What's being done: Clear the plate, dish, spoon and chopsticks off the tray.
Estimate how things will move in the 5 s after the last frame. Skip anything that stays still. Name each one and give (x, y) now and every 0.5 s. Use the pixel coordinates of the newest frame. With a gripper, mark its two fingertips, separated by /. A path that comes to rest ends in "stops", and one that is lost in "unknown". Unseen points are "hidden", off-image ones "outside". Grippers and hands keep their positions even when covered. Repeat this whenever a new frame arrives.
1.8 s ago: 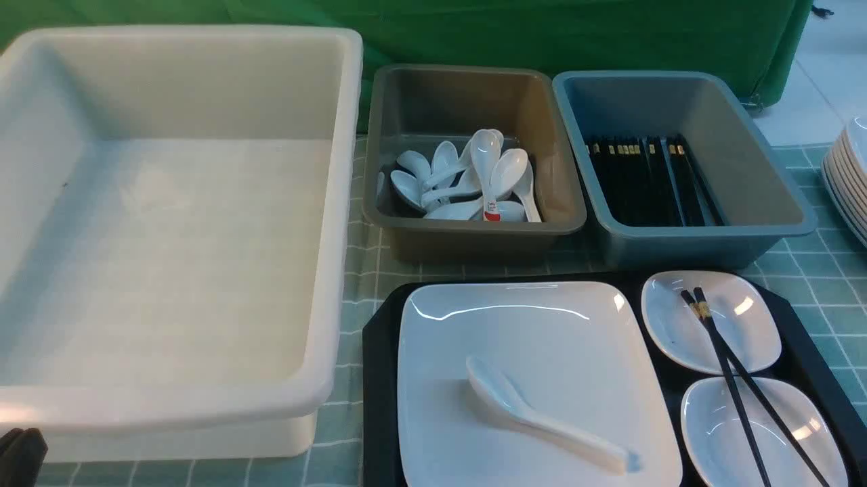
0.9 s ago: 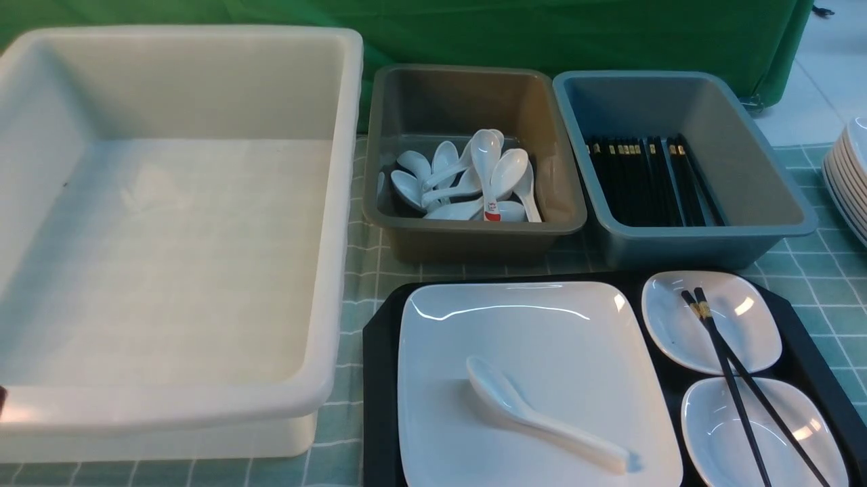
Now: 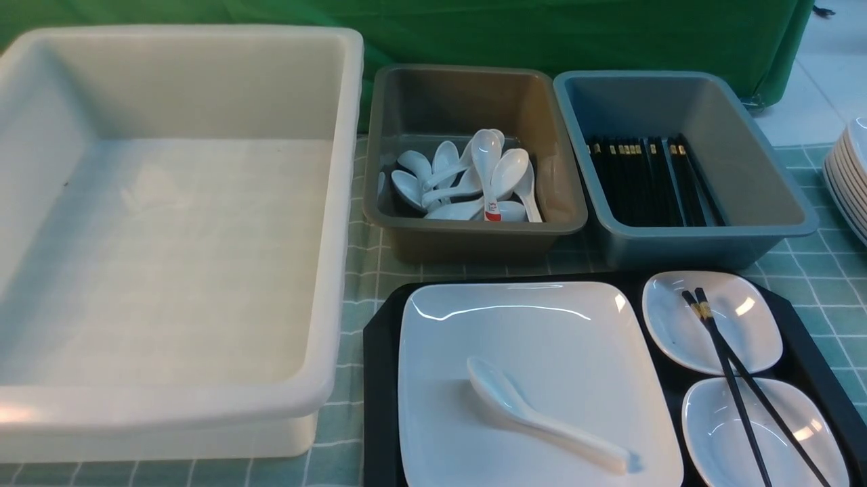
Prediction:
pair of black chopsticks: (745, 390) (745, 390) (745, 390) (745, 390) (739, 350) (725, 250) (710, 150) (668, 165) (638, 192) stops
robot's left gripper: outside (69, 278)/(72, 278) (171, 353)/(173, 353) (180, 355)/(183, 355) (181, 343)/(184, 343) (188, 341)/(190, 342) (200, 342)/(202, 342) (200, 365)/(202, 365) (362, 330)/(362, 330) (601, 389)/(606, 401) (591, 411)/(603, 466)
robot's right gripper: outside outside (812, 296)/(816, 296) (682, 310)/(727, 310) (692, 333)/(709, 332) (695, 310)/(703, 309) (681, 58)/(689, 59) (653, 70)/(691, 77) outside outside outside

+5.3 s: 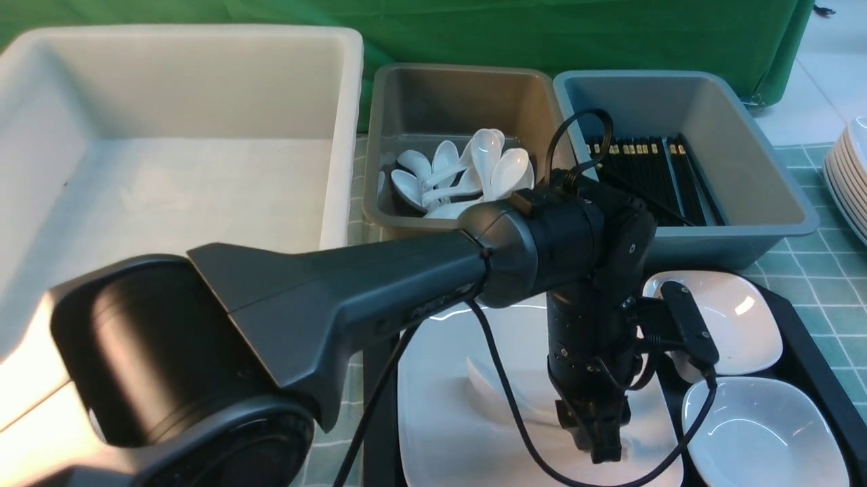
white soup spoon: (545, 411) (610, 234) (484, 93) (487, 115) (491, 136) (494, 153) stops
small white dish: (764, 438) (764, 438) (764, 438) (765, 438) (767, 438) (770, 432) (633, 267) (325, 132) (192, 273) (206, 313) (212, 329)
robot's left gripper: (590, 413)/(597, 446) (666, 241)/(667, 244) (535, 19)/(543, 23) (461, 60)/(482, 68) (365, 164)/(365, 164) (223, 281)/(223, 281) (93, 292)/(94, 292) outside outside outside outside
robot's right gripper: outside outside outside outside outside/(751, 456) outside/(734, 480) (717, 288)/(724, 284) (204, 169)/(209, 164) (192, 328)/(196, 321) (206, 349)/(236, 290) (573, 20)/(576, 18)

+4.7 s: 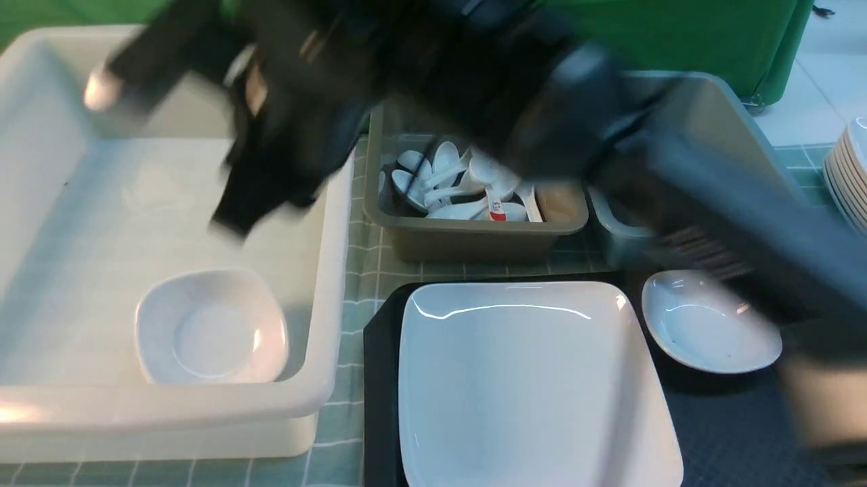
small white dish: (711, 322) (717, 322) (723, 322) (694, 295) (527, 160) (319, 90) (224, 238) (209, 314) (208, 334) stops
white square plate: (535, 392) (536, 392) (537, 391) (539, 390) (544, 385) stops
robot's left gripper: outside outside outside outside outside outside outside outside outside (319, 295)/(319, 295) (421, 329)/(421, 329)
robot's right gripper: (266, 213)/(293, 176) (759, 217)/(773, 207) (686, 388)/(719, 346) (695, 368)/(705, 356) (703, 274)/(709, 270) (302, 109)/(308, 102) (196, 299)/(200, 292) (181, 315)/(192, 294) (234, 310)/(249, 279) (852, 105)/(854, 104) (750, 443)/(776, 441)

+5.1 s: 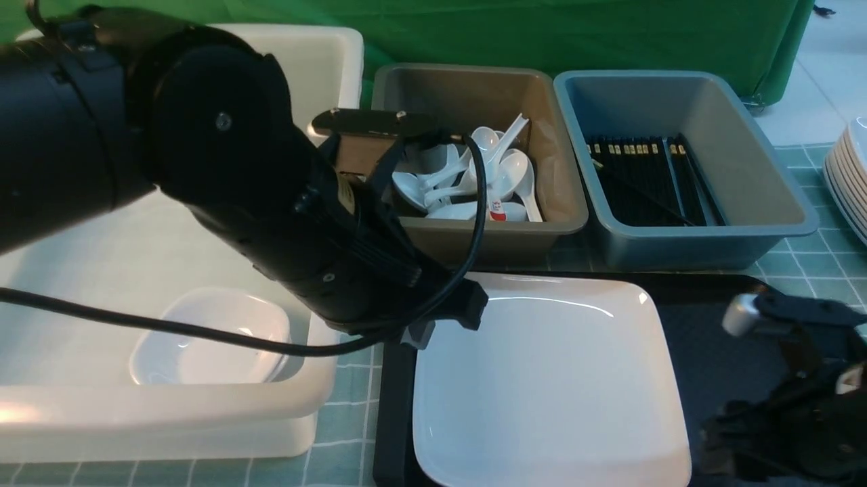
white square plate: (549, 381) (583, 386) (613, 390) (630, 393) (648, 396) (692, 398) (636, 377) (593, 370) (609, 351) (481, 222) (233, 96)
robot's left gripper: (418, 331)/(418, 331) (407, 339)/(408, 339) (423, 336)/(423, 336) (505, 435)/(519, 438) (509, 462)/(580, 464) (556, 452)/(566, 452) (533, 391)/(536, 391) (481, 333)/(485, 333) (495, 315)/(499, 315) (384, 195)/(387, 194) (2, 6)/(5, 3)
robot's right gripper: (705, 455)/(754, 457) (664, 455)/(684, 458) (767, 431)/(781, 435) (732, 462)/(808, 483) (778, 378)/(838, 387) (790, 372)/(851, 378) (799, 345)/(860, 350) (828, 248)/outside (828, 248)/outside (832, 245)/outside (842, 239)/outside

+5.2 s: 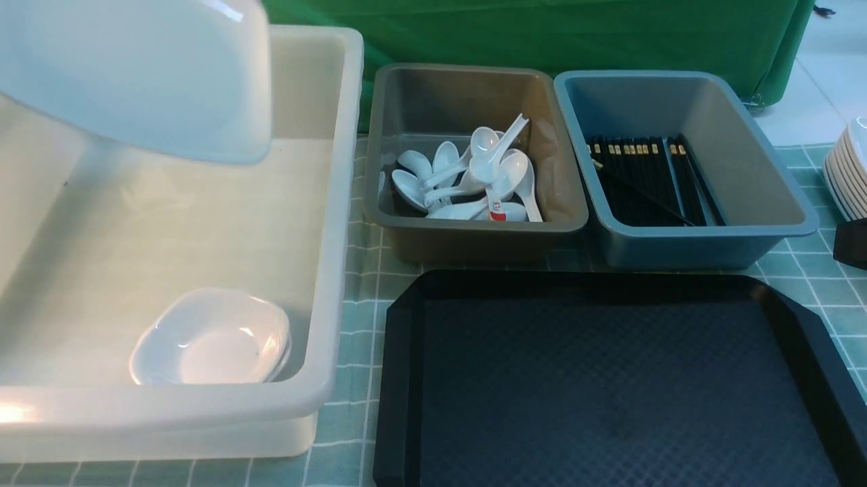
white square plate: (125, 47) (158, 117) (191, 188) (198, 202) stops
robot's left gripper: outside (68, 170)/(70, 169) (37, 170)/(68, 152) outside (23, 251)/(23, 251) (27, 415)/(28, 416) (3, 393)/(4, 394) (17, 431)/(19, 431) (36, 444)/(37, 444) stops
robot's right gripper: (842, 239)/outside (842, 238)/outside (842, 239)/outside outside outside outside outside outside outside outside outside

